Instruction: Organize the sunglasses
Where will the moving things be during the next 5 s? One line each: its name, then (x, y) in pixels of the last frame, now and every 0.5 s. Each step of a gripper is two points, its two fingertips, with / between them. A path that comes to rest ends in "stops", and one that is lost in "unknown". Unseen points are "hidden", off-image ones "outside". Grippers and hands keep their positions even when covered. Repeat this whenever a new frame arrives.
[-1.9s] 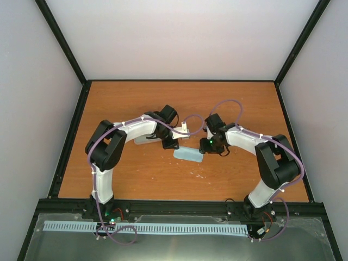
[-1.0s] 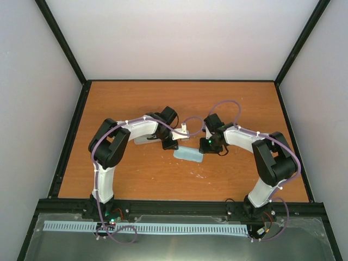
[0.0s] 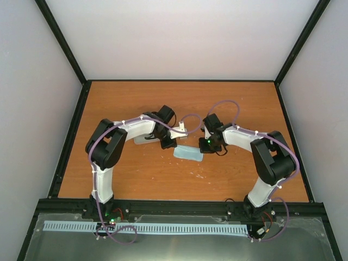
light blue cleaning cloth: (188, 153) (184, 147) (176, 145) (168, 141) (163, 139) (159, 139) (155, 138) (152, 137) (151, 136) stops
robot's left gripper: (175, 146)/(175, 146) (172, 146)/(172, 146) (162, 146)/(162, 146) (155, 140)/(155, 140) (149, 138)/(149, 138) (145, 138)/(145, 138) (140, 136)/(140, 136) (139, 135)/(139, 135) (136, 134)/(136, 134) (136, 132)/(136, 133) (134, 129)/(138, 134)
robot's right gripper: (202, 151)/(202, 151) (197, 143)/(197, 143) (186, 137)/(187, 136) (179, 133)/(180, 133) (173, 131)/(174, 131) (168, 130)/(168, 129) (166, 129)/(166, 129) (164, 130)/(164, 130) (162, 128)/(162, 128) (163, 131)/(163, 131) (160, 130)/(164, 129)

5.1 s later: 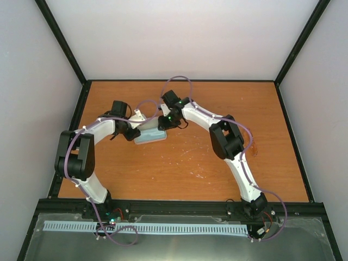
translucent pink sunglasses: (249, 144) hidden (249, 144) (249, 144) (249, 144) (249, 144) (249, 144) (250, 144) (248, 145) (241, 141) (222, 128)
robot's left gripper: (134, 129)/(139, 135) (139, 125)/(143, 131) (146, 101)/(151, 108) (155, 103)/(159, 109) (156, 104)/(161, 110) (157, 104)/(161, 111) (156, 105)/(161, 111) (156, 105)/(161, 111) (157, 106)/(161, 111) (158, 106)/(162, 112) (177, 104)/(179, 108)
robot's right gripper: (159, 129)/(165, 128) (164, 129)/(173, 126) (220, 116)/(232, 119) (253, 138)/(263, 140) (252, 139)/(260, 141) (250, 144)/(258, 146) (251, 140)/(256, 141) (252, 141)/(254, 142) (250, 144)/(254, 145) (248, 141)/(248, 141) (225, 131)/(225, 131)

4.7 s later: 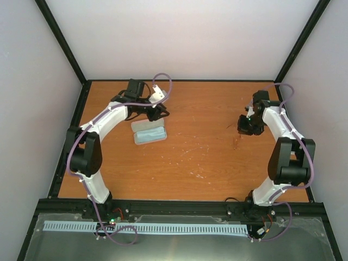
translucent pink sunglasses: (236, 135) (210, 122) (202, 117) (195, 117) (192, 121) (190, 123) (188, 123) (188, 122) (189, 120) (189, 118) (190, 117)
robot's left gripper: (166, 110)/(169, 114) (181, 103)/(182, 107) (182, 130)/(183, 136) (186, 122)/(187, 129) (169, 109)/(172, 115) (177, 100)/(179, 106) (186, 106)/(186, 108) (185, 107)/(186, 110) (184, 106)/(185, 109) (187, 122)/(188, 125) (187, 118)/(188, 129)
robot's right gripper: (240, 133)/(240, 133) (215, 122)/(215, 123) (208, 112)/(208, 112) (200, 115)/(200, 115) (197, 119)/(197, 119) (194, 121)/(194, 121) (190, 120)/(190, 121) (190, 120)/(191, 120) (191, 117)/(191, 117) stops

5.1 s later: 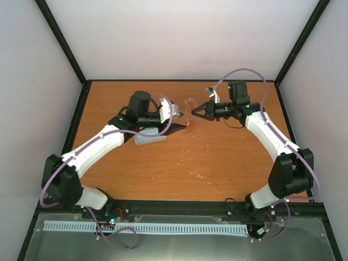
translucent pink sunglasses: (190, 116) (185, 127) (180, 137) (176, 145) (172, 141) (168, 134) (168, 133) (167, 131) stops
robot's left gripper: (182, 115)/(185, 126) (151, 100)/(155, 107) (143, 111)/(148, 117) (152, 126)/(152, 131) (153, 126)/(152, 131) (156, 129)/(155, 132) (161, 126)/(160, 129) (162, 127)/(162, 127) (162, 128)/(162, 128) (163, 125)/(163, 125) (164, 124)/(164, 124)
robot's right gripper: (192, 113)/(192, 113) (188, 123)/(189, 123) (175, 135)/(175, 135) (174, 144)/(174, 144) (173, 136)/(173, 136) (169, 129)/(169, 129) (168, 129)/(168, 129) (168, 127)/(168, 127) stops

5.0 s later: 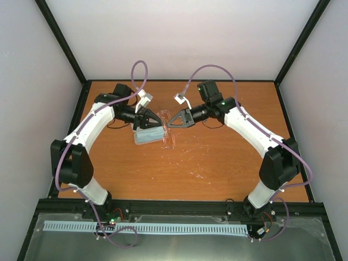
translucent pink sunglasses: (167, 129) (166, 130) (166, 129) (166, 128) (167, 127) (167, 127) (167, 126) (164, 118) (158, 105) (157, 99) (156, 98)
robot's left gripper: (164, 124)/(164, 124) (164, 123)/(164, 124) (164, 123)/(164, 124) (155, 122)/(154, 127) (159, 115)/(157, 119) (163, 117)/(162, 120) (165, 118)/(165, 119) (165, 114)/(165, 115) (153, 100)/(153, 101) (153, 91)/(153, 91) (152, 91)/(152, 91)
robot's right gripper: (167, 126)/(168, 126) (168, 127)/(168, 127) (168, 125)/(168, 125) (169, 123)/(169, 123) (169, 123)/(169, 123) (169, 124)/(169, 124) (169, 123)/(169, 123) (169, 122)/(172, 122) (190, 114)/(192, 115) (175, 107)/(176, 108) (163, 108)/(164, 108)

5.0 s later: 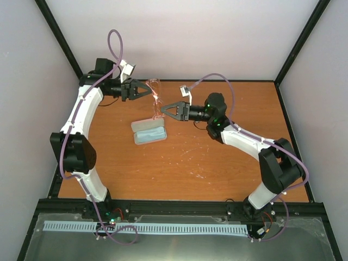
translucent pink sunglasses: (156, 98) (156, 99) (156, 99) (156, 99) (156, 98) (156, 98) (162, 102) (168, 117) (162, 130) (159, 130) (154, 130)
robot's left gripper: (152, 91)/(152, 91) (152, 92)/(152, 92) (153, 92)/(152, 92) (153, 92)/(152, 92) (153, 91)/(152, 92) (153, 91)/(152, 93) (146, 91)/(143, 96) (128, 92)/(130, 96) (128, 95)/(129, 96) (129, 102)/(129, 103) (129, 103)/(130, 104)
robot's right gripper: (161, 110)/(162, 110) (155, 109)/(156, 109) (154, 110)/(154, 110) (162, 114)/(163, 115) (163, 112)/(163, 113) (162, 112)/(162, 112) (174, 108)/(175, 108) (181, 121)/(181, 121) (177, 131)/(177, 131) (172, 129)/(172, 129) (168, 127)/(168, 127)

